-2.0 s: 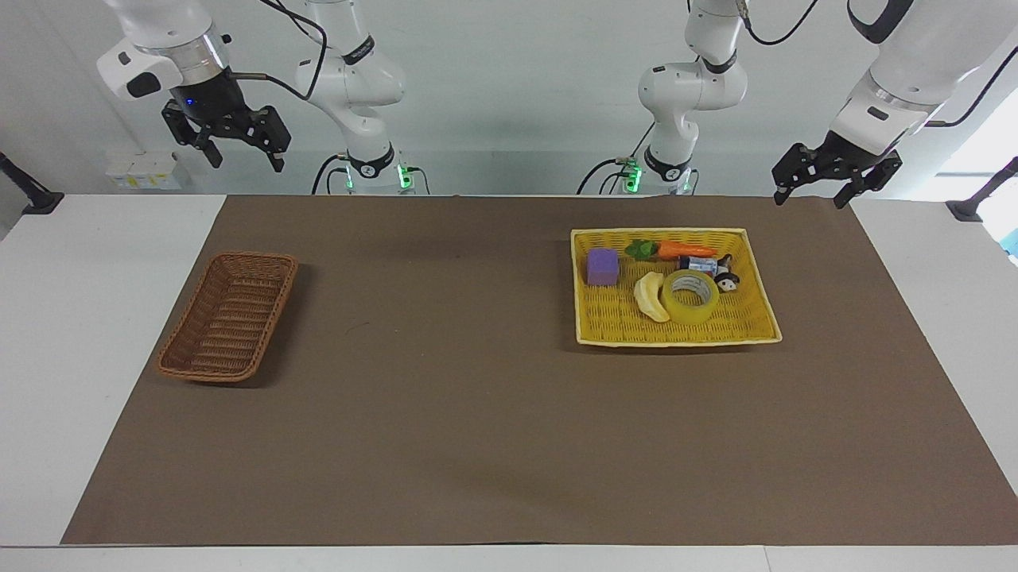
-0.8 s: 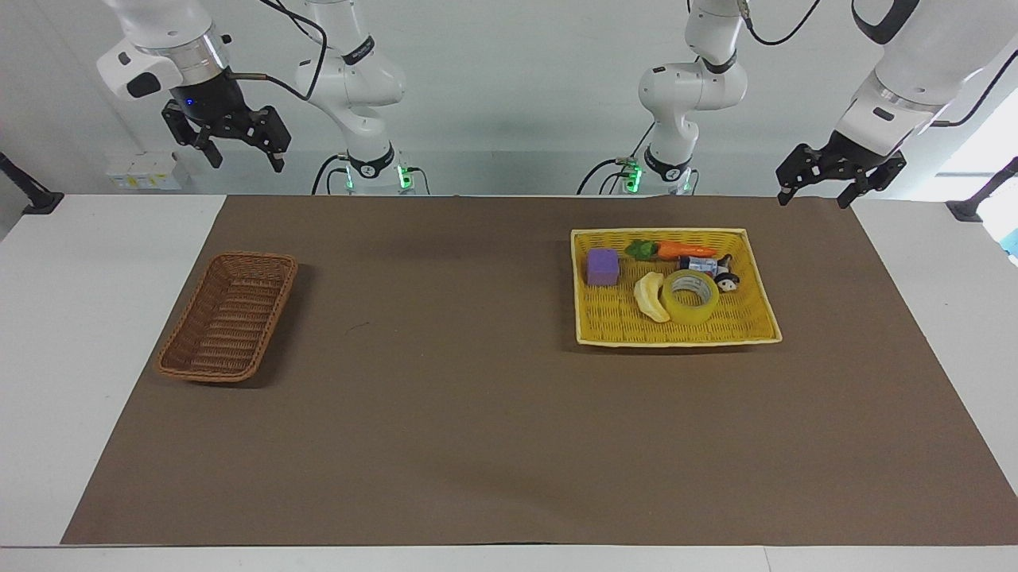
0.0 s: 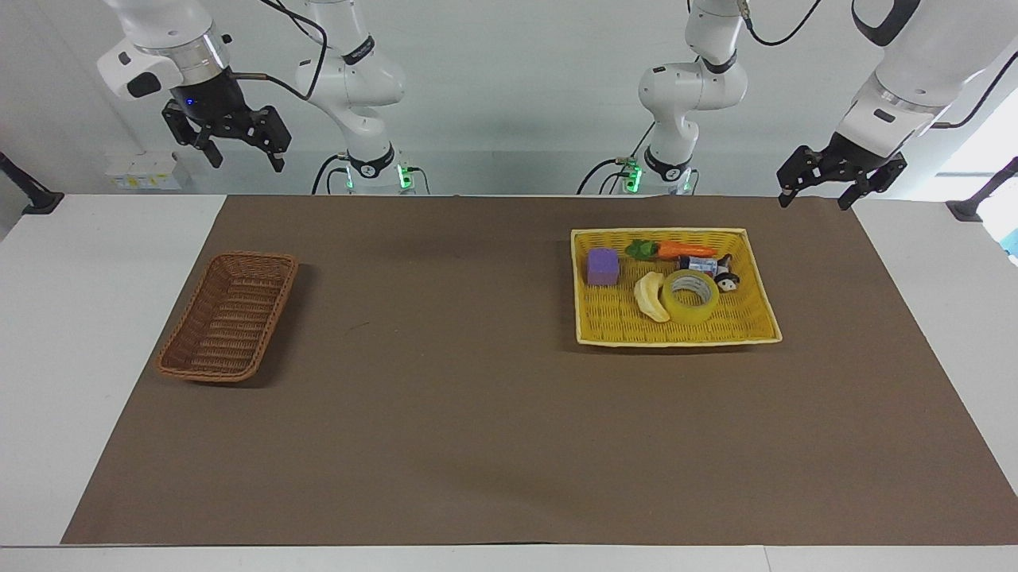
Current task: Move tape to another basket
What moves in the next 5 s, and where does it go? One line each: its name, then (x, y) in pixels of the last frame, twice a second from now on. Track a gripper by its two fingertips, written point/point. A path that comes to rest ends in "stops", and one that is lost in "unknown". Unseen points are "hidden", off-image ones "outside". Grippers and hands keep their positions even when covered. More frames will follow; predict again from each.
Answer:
yellow tape roll: (690, 296) (690, 296) (690, 296) (690, 296) (690, 296) (689, 295) (691, 291) (710, 280) (694, 263) (615, 241) (552, 218)
robot's left gripper: (786, 203)/(842, 205) (784, 213)/(839, 215) (768, 245)/(819, 246) (734, 269)/(780, 270) (703, 290)/(745, 291) (691, 300)/(715, 301) (703, 297)/(713, 297) (733, 284)/(743, 284) (711, 271)/(721, 272) (626, 250)/(636, 251) (566, 229)/(576, 231)
robot's right gripper: (220, 163)/(277, 167) (220, 163)/(277, 167) (220, 163)/(277, 167) (220, 163)/(277, 167) (220, 163)/(277, 167) (220, 163)/(277, 167) (220, 163)/(277, 167) (220, 163)/(277, 167) (220, 163)/(277, 167) (237, 175)/(294, 173) (357, 210)/(403, 190)

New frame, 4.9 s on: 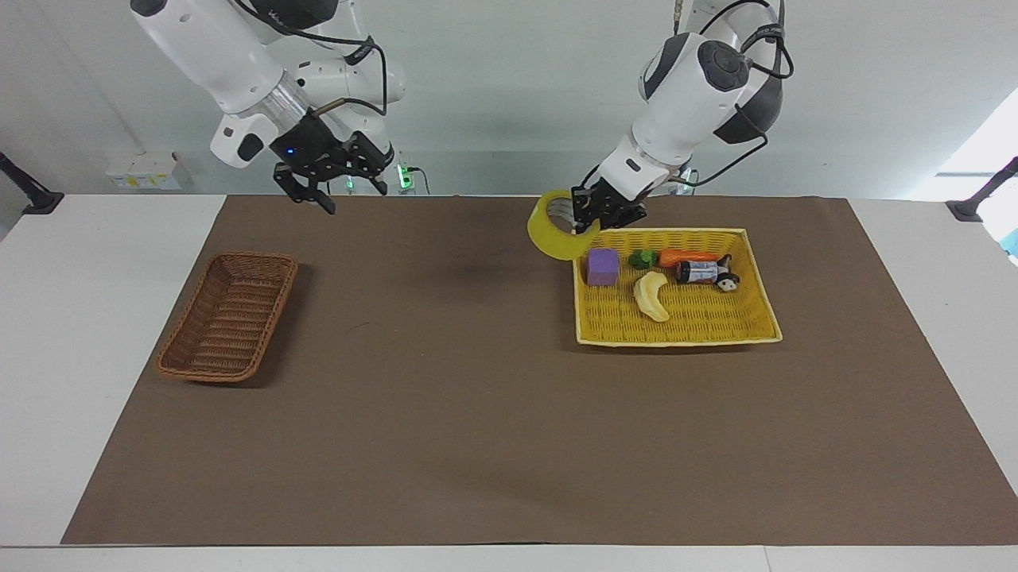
yellow tape roll: (562, 224) (507, 192) (475, 183) (456, 181) (456, 187) (455, 189) (438, 202) (364, 208) (282, 237) (224, 270) (220, 296)
robot's left gripper: (578, 234)/(588, 236) (522, 206)/(532, 209) (489, 197)/(499, 201) (469, 197)/(479, 202) (470, 201)/(480, 206) (467, 199)/(483, 207) (468, 180)/(510, 200) (568, 222)/(610, 232) (670, 248)/(717, 253) (757, 234)/(811, 235) (762, 229)/(817, 232)
robot's right gripper: (337, 209)/(385, 192) (415, 213)/(454, 192) (427, 210)/(462, 188) (415, 200)/(445, 172) (425, 195)/(447, 175) (428, 192)/(447, 178) (419, 195)/(438, 183) (343, 196)/(359, 186) (259, 214)/(274, 206) (204, 261)/(215, 255) (204, 285)/(214, 279)

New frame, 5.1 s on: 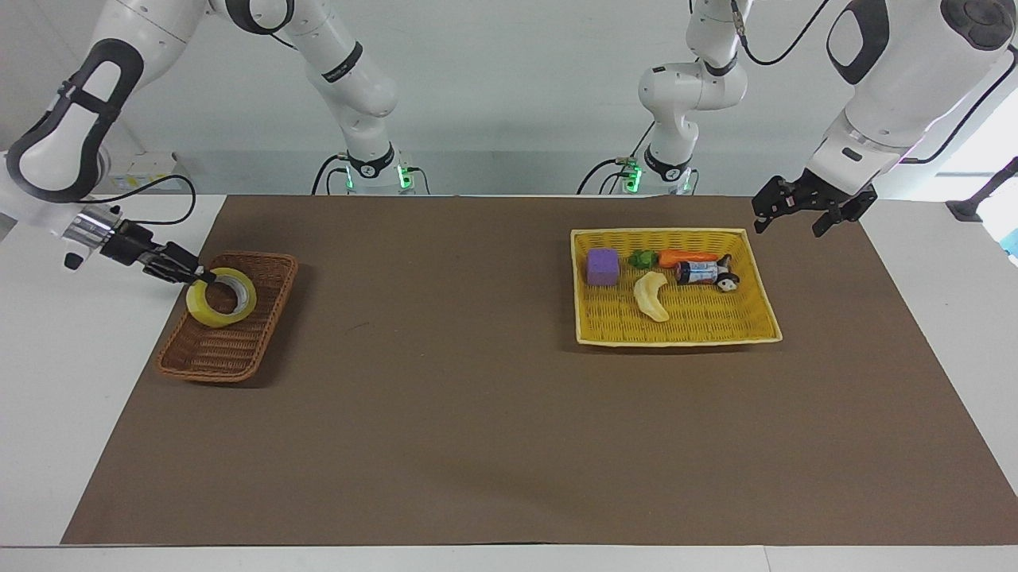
yellow tape roll: (221, 297) (220, 304) (235, 311) stops
robot's left gripper: (761, 229)/(816, 232) (761, 229)/(816, 231) (767, 229)/(822, 231) (769, 229)/(823, 231) (774, 229)/(828, 230) (775, 229)/(829, 230) (777, 225)/(831, 226) (777, 224)/(832, 225) (777, 224)/(831, 225) (779, 224)/(833, 225) (782, 218)/(836, 218)
robot's right gripper: (204, 286)/(213, 280) (206, 292)/(213, 286) (219, 299)/(230, 291) (194, 297)/(218, 284) (194, 287)/(244, 277) (246, 254)/(301, 258) (217, 186)/(272, 194) (217, 158)/(271, 167) (224, 157)/(278, 165) (254, 154)/(309, 160) (223, 160)/(279, 165)

